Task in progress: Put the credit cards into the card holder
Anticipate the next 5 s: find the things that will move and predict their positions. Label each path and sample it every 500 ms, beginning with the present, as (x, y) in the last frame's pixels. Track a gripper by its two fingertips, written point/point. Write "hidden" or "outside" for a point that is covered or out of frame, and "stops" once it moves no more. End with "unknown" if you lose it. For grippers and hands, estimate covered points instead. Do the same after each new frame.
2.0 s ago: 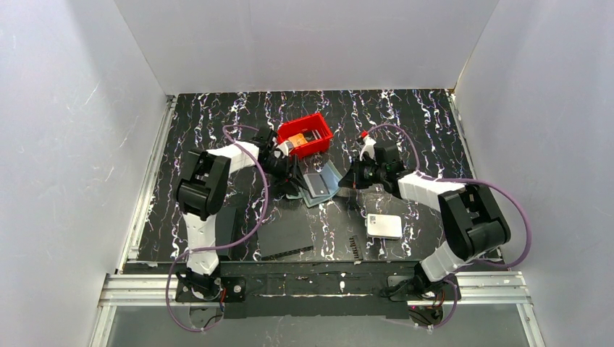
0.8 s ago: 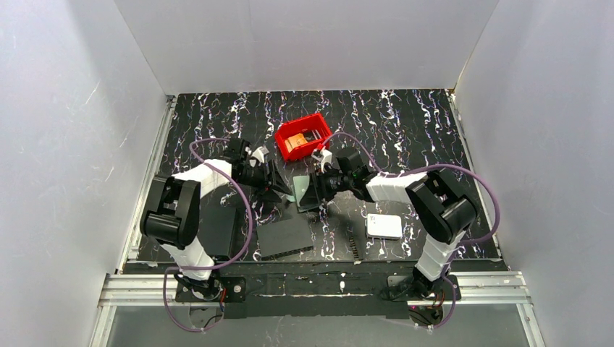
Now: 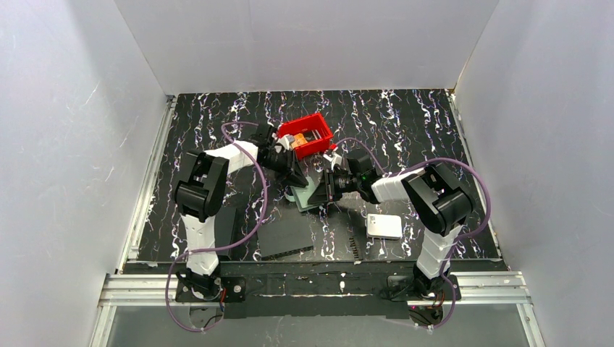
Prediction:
robot's left gripper: (306, 185)/(308, 183) (299, 192)/(300, 191) (294, 190)/(300, 186) (295, 187)/(297, 186) (293, 189)/(293, 189) stops
robot's right gripper: (308, 200)/(309, 200) (307, 191)/(308, 191) (303, 197)/(303, 197) (302, 196)/(302, 196) (295, 198)/(300, 196) (280, 196)/(286, 193) (282, 201)/(284, 200) stops

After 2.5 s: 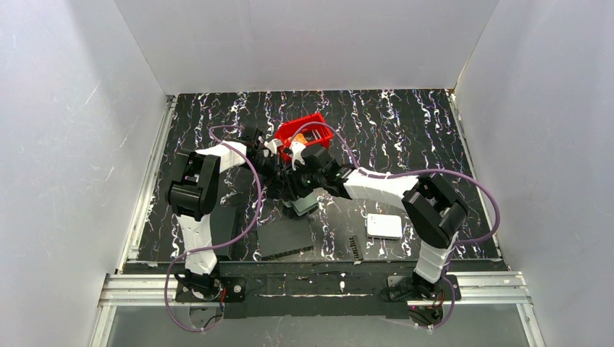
robot's right gripper: (282, 196)/(288, 192) (282, 202)/(285, 200) (282, 201)/(284, 200) (283, 204)/(287, 202) (283, 202)/(286, 199) (284, 200)/(285, 199) (283, 200)/(285, 199) (285, 198)/(285, 198) (291, 193)/(291, 193) (294, 192)/(294, 192) (299, 191)/(299, 191)

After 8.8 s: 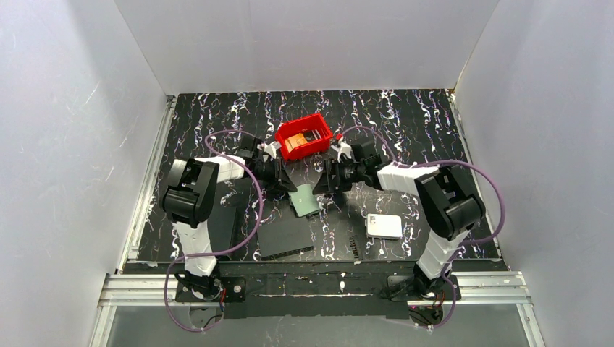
robot's left gripper: (294, 191)/(296, 191) (303, 186)/(304, 185) (290, 172)/(303, 170) (284, 195)/(295, 191) (295, 197)/(303, 194) (290, 194)/(298, 193) (292, 186)/(302, 185) (290, 178)/(298, 176) (304, 186)/(306, 185) stops
robot's right gripper: (313, 192)/(324, 192) (311, 197)/(318, 199) (323, 189)/(337, 187) (313, 196)/(314, 196) (309, 191)/(310, 192) (316, 176)/(322, 176) (316, 204)/(324, 205) (316, 178)/(322, 176) (315, 185)/(321, 182) (313, 184)/(317, 182) (314, 183)/(315, 182)

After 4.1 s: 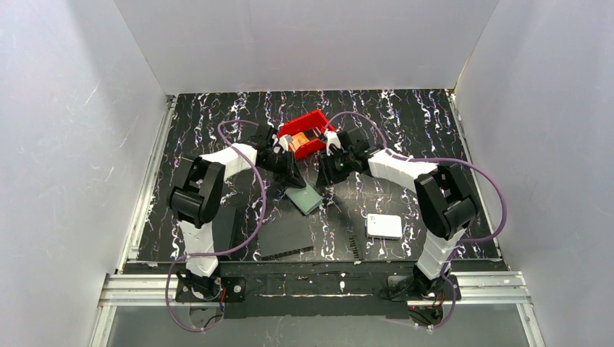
robot's right gripper: (316, 186)/(322, 183) (313, 183)/(317, 182) (314, 183)/(315, 182) (315, 182)/(315, 182) (308, 187)/(308, 187) (308, 190)/(308, 190) (309, 190)/(309, 190) (306, 191)/(306, 191) (307, 195)/(307, 195) (310, 185)/(320, 182) (308, 187)/(313, 184)

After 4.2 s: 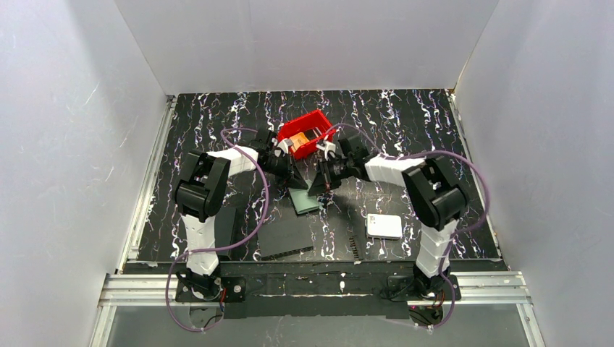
robot's left gripper: (307, 188)/(308, 187) (307, 187)/(308, 187) (307, 188)/(308, 187) (307, 188)/(308, 187) (307, 188)/(308, 187) (307, 188)/(308, 187) (307, 188)/(308, 188) (307, 188)/(308, 188) (296, 186)/(299, 183) (294, 192)/(296, 190) (302, 196)/(302, 196)
robot's right gripper: (309, 192)/(309, 192) (308, 187)/(318, 183) (309, 187)/(314, 184) (310, 189)/(314, 187) (312, 188)/(312, 188) (313, 187)/(313, 187) (310, 186)/(310, 186) (307, 188)/(307, 188) stops

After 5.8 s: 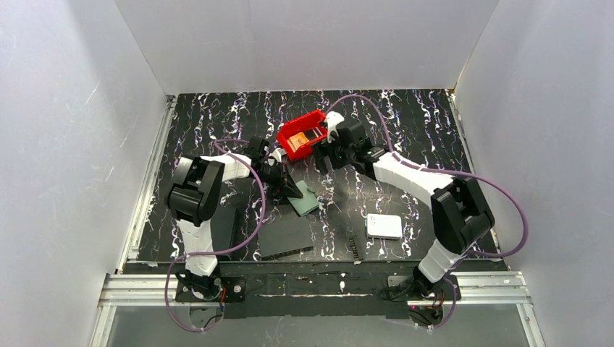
robot's right gripper: (317, 164)/(337, 153) (307, 173)/(321, 165) (310, 186)/(315, 182) (309, 187)/(314, 183) (304, 191)/(310, 187) (306, 189)/(309, 187) (307, 191)/(309, 189) stops

